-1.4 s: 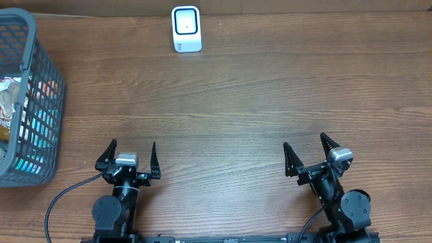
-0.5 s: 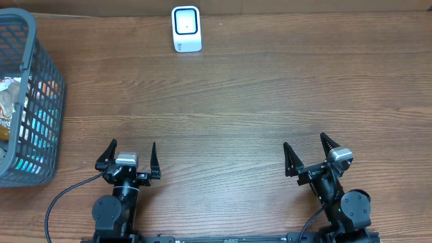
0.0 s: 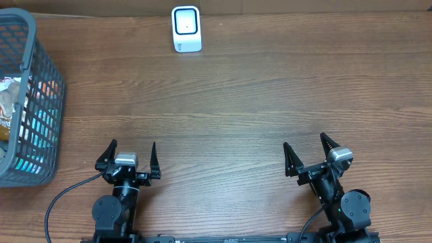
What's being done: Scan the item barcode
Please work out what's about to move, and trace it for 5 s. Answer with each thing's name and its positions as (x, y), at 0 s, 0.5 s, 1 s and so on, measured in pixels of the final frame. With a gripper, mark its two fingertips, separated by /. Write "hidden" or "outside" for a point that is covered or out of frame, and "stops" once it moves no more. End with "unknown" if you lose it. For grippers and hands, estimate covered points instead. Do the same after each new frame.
robot's left gripper: (114, 141)/(151, 144) (114, 141)/(151, 143) (114, 142)/(151, 144) (109, 127)/(150, 130) (108, 60)/(153, 65) (61, 39)/(103, 26) outside outside outside outside outside

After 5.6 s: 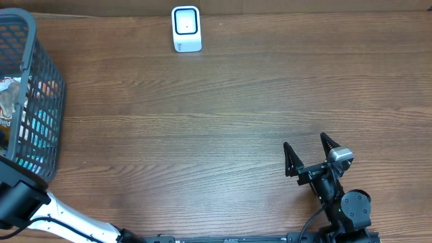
green-lidded jar: hidden hidden hidden (129, 34) (184, 79) (208, 93) (216, 97) stops
robot's left gripper: outside outside outside (136, 39)/(163, 34) (189, 81)/(210, 81) (197, 84)/(217, 85) (205, 89)/(225, 91) (201, 90)/(227, 93) (106, 36)/(145, 24) outside outside

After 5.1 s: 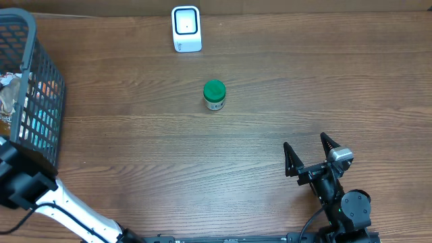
beige and brown snack pouch: (9, 105) (9, 105) (10, 94) hidden (98, 34) (149, 64) (175, 102) (169, 114) stops
robot's left gripper: outside outside/(11, 101) (8, 115)/(8, 115) outside (22, 56)/(23, 55) (155, 86)/(155, 86) (170, 120)/(170, 120) (164, 132)/(187, 111) (124, 62)/(159, 43) outside outside

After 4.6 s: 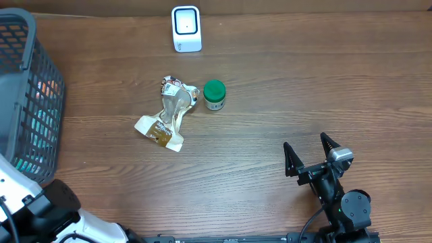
teal wipes packet: (41, 130) (41, 130) (40, 131) (40, 131) (37, 125) (21, 79) (41, 64) (91, 86) (142, 109) stops
robot's left gripper: outside outside (14, 132)/(27, 119) (27, 124)/(39, 113) (34, 120)/(34, 119) outside (104, 53)/(105, 53) (147, 89)/(147, 89) (135, 105)/(156, 98) (116, 61)/(138, 53) outside

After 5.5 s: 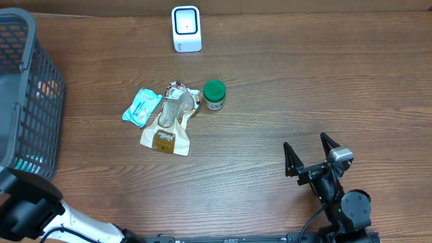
small teal tissue pack: (28, 164) (21, 158) (13, 152) (5, 146) (65, 92) (143, 75) (202, 115) (211, 128) stops
robot's left gripper: outside (4, 167)/(13, 151) (17, 165)/(20, 158) outside outside (150, 73)/(151, 73) (210, 121)/(210, 121) (197, 115)/(213, 114) (37, 18)/outside outside outside/(17, 66)

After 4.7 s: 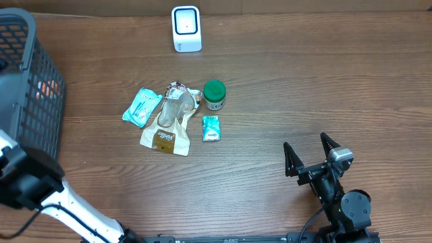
small orange tissue pack: (47, 90) (47, 90) (49, 89) (48, 90) (32, 78) (27, 54) (111, 67) (206, 99) (232, 117) (232, 123) (232, 123)
robot's left gripper: outside (10, 91)/(28, 74) (23, 97)/(40, 82) (35, 89)/(37, 88) (33, 87)/(34, 87) outside (111, 62)/(112, 62) (207, 104)/(207, 104) (231, 110)/(235, 111) (209, 107)/(235, 107) (111, 65)/(152, 58)

